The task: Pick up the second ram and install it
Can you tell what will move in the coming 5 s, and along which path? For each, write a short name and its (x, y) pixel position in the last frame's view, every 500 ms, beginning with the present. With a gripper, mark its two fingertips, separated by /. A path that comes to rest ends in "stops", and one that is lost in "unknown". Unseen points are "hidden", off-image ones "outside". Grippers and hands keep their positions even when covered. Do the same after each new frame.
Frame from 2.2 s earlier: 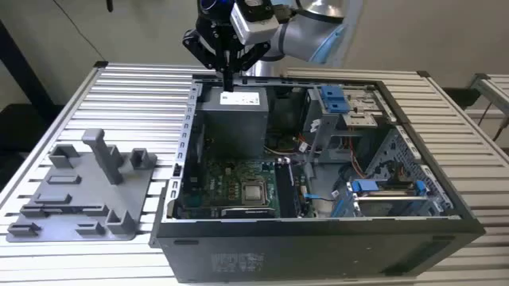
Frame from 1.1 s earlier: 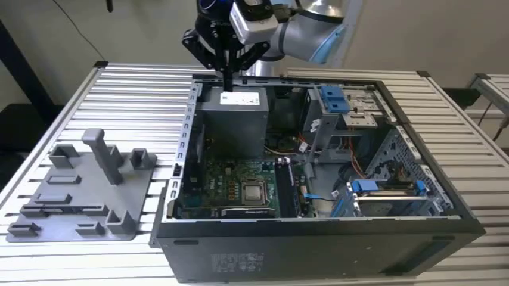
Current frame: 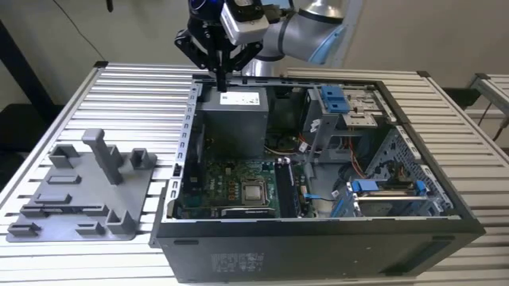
gripper: (222, 88)/(221, 88) (217, 88)/(216, 88) (214, 88)/(213, 88) (210, 89)/(210, 89) (206, 89)/(206, 89) (204, 89)/(204, 89) (201, 89)/(201, 89) (195, 89)/(194, 89) (188, 89)/(188, 89) (182, 89)/(182, 89) (177, 89)/(176, 89)

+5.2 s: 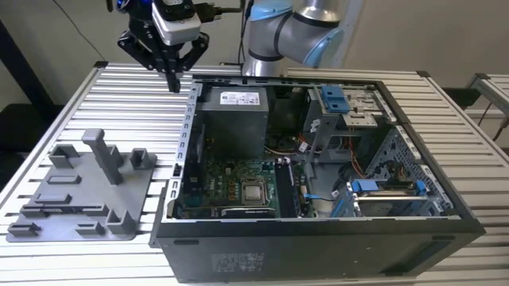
gripper: (175, 89)/(174, 89) (170, 89)/(170, 89) (164, 90)/(163, 90) (157, 90)/(157, 90) (151, 90)/(151, 90) (147, 90)/(147, 90) (147, 90)/(146, 90) (146, 90)/(146, 90) (145, 90)/(145, 90) (141, 90)/(141, 90) (137, 90)/(136, 90)

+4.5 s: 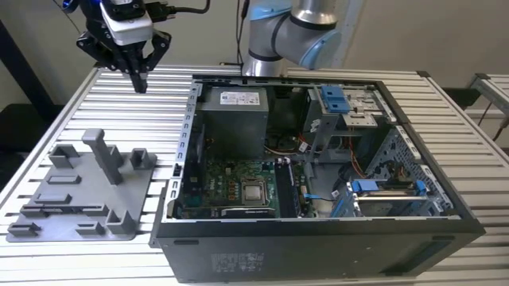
gripper: (141, 90)/(141, 90) (137, 90)/(136, 90) (132, 90)/(131, 90) (127, 90)/(127, 90) (122, 90)/(121, 90) (116, 90)/(116, 90) (112, 90)/(111, 90) (107, 90)/(107, 90) (103, 90)/(103, 90) (99, 90)/(99, 90) (95, 90)/(95, 90)

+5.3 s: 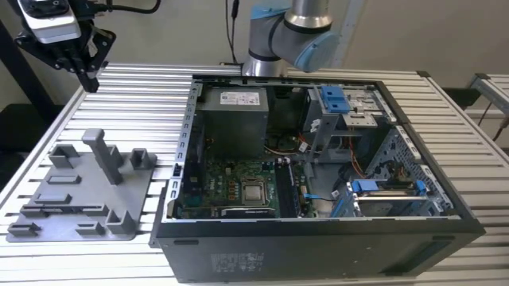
gripper: (92, 90)/(92, 90) (88, 90)/(88, 90) (84, 90)/(84, 90) (80, 90)/(79, 90) (75, 90)/(75, 90) (71, 90)/(71, 90) (66, 90)/(66, 90) (62, 90)/(62, 90) (56, 90)/(56, 90) (52, 90)/(52, 90) (52, 91)/(51, 91)

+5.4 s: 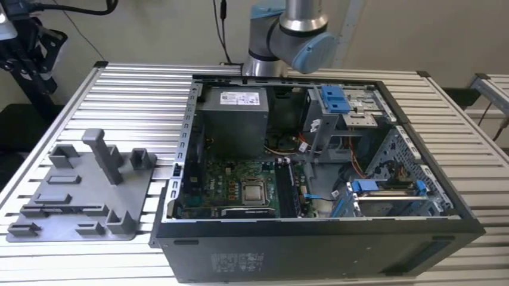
gripper: (50, 93)/(50, 93) (48, 96)/(48, 96) (48, 96)/(47, 96) (48, 96)/(47, 96) (48, 98)/(47, 98) (47, 101)/(47, 101) (47, 106)/(47, 106) (47, 111)/(46, 111) (46, 117)/(45, 117) (45, 123)/(45, 123) (45, 129)/(44, 129)

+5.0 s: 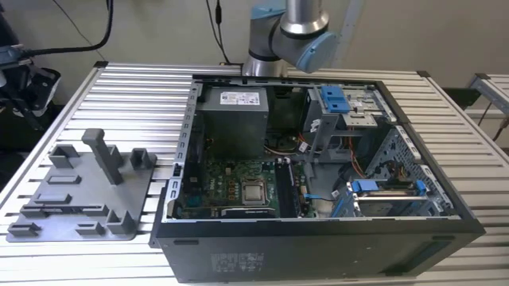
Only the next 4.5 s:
gripper: (45, 129)/(44, 129) (44, 135)/(44, 135) (43, 140)/(42, 140) (40, 145)/(40, 145) (38, 149)/(38, 149) stops

